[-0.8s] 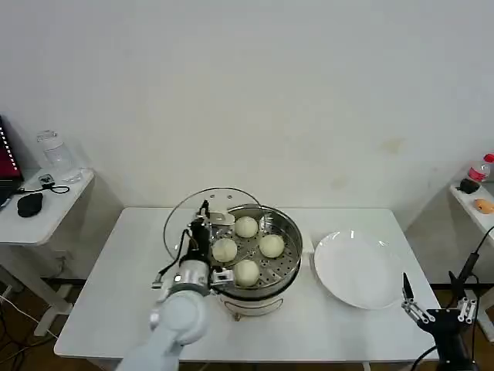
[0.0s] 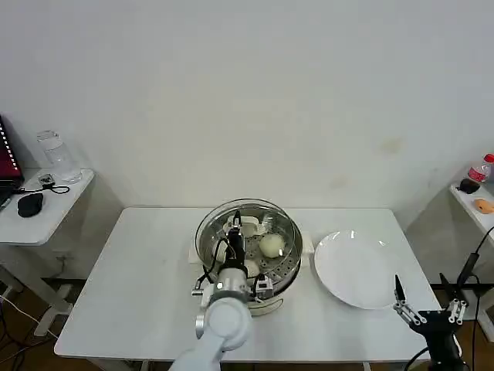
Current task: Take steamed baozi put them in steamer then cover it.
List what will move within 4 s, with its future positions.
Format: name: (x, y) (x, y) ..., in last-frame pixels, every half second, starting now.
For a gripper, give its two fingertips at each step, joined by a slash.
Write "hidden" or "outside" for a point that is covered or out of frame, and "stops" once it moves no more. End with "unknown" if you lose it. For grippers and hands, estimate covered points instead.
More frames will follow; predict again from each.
glass lid with white handle: (245, 237) (249, 241) (251, 245) stops
robot's left gripper: (244, 214)/(244, 214) (250, 219)/(250, 219) (252, 222)/(252, 222) (251, 214)/(253, 233) (248, 216)/(250, 236) (231, 220)/(240, 240) (176, 232)/(205, 247) (112, 267)/(147, 271) (94, 288)/(131, 288)
robot's right gripper: (401, 272)/(440, 271) (400, 272)/(438, 271) (397, 272)/(435, 271) (394, 273)/(432, 271) (393, 273)/(431, 272) (394, 276)/(431, 275) (378, 280)/(413, 277) (355, 289)/(388, 283) (340, 298)/(372, 291)

